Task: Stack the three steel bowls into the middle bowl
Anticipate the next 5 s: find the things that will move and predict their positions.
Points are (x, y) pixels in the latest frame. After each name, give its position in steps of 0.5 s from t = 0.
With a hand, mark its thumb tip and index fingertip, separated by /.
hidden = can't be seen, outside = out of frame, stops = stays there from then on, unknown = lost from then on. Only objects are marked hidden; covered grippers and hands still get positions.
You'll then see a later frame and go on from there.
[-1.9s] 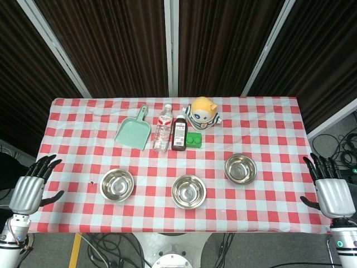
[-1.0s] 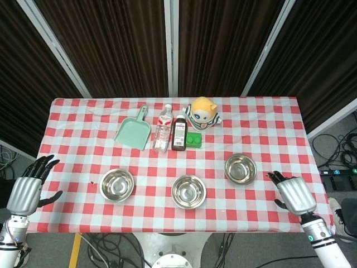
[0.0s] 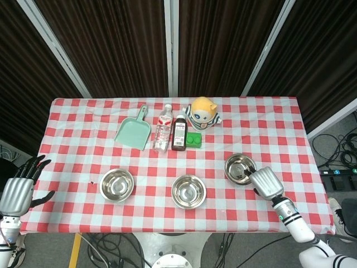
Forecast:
steel bowl: (240, 169) (240, 169) (239, 166) (238, 163) (223, 164) (202, 179) (193, 185) (189, 189) stops
left robot hand: (54, 192)/(51, 160) (55, 192)/(51, 161) (55, 191)/(52, 160) (55, 191)/(52, 159) (54, 189)/(50, 158) (51, 188)/(49, 160) (48, 189)/(46, 161) (46, 189)/(44, 161) (51, 188)/(51, 161) (64, 194)/(66, 166) (81, 209)/(88, 180)
right robot hand: (254, 189)/(245, 171) (248, 185)/(239, 170) (244, 181)/(238, 170) (239, 178)/(235, 168) (223, 180)/(222, 170) (206, 194)/(204, 182) (198, 200)/(195, 187) (198, 199)/(191, 187) (234, 183)/(224, 164) (286, 181)/(285, 147) (313, 187)/(321, 144)

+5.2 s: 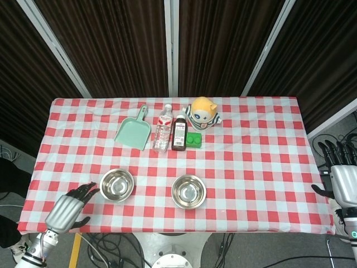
steel bowl: (117, 185) (117, 185) (117, 185) (115, 184) (113, 182) (122, 181) (151, 192) (173, 197) (186, 195) (191, 193) (190, 190)
left robot hand: (89, 218)/(99, 190) (105, 215)/(116, 196) (107, 208)/(117, 193) (109, 202)/(117, 191) (110, 200)/(116, 190) (118, 199)/(123, 189) (142, 207)/(148, 199) (163, 210)/(169, 203) (177, 206)/(183, 200) (182, 202)/(190, 196) (183, 197)/(193, 192)
right robot hand: (312, 186)/(319, 143) (312, 187)/(320, 145) (311, 187)/(317, 145) (311, 187)/(317, 145) (312, 187)/(318, 145) (313, 183)/(321, 141) (319, 176)/(332, 133) (326, 173)/(345, 128) (333, 170)/(354, 128) (335, 167)/(356, 128) (335, 166)/(356, 126)

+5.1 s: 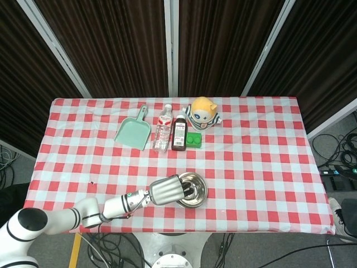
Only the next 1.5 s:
left robot hand: (184, 196)/(194, 192) (158, 174)/(169, 166) (105, 160)/(114, 140) (62, 180)/(61, 152)
right robot hand: (335, 166)/(356, 126) (331, 166)/(353, 125) (319, 171)/(335, 128) (306, 182)/(314, 141)

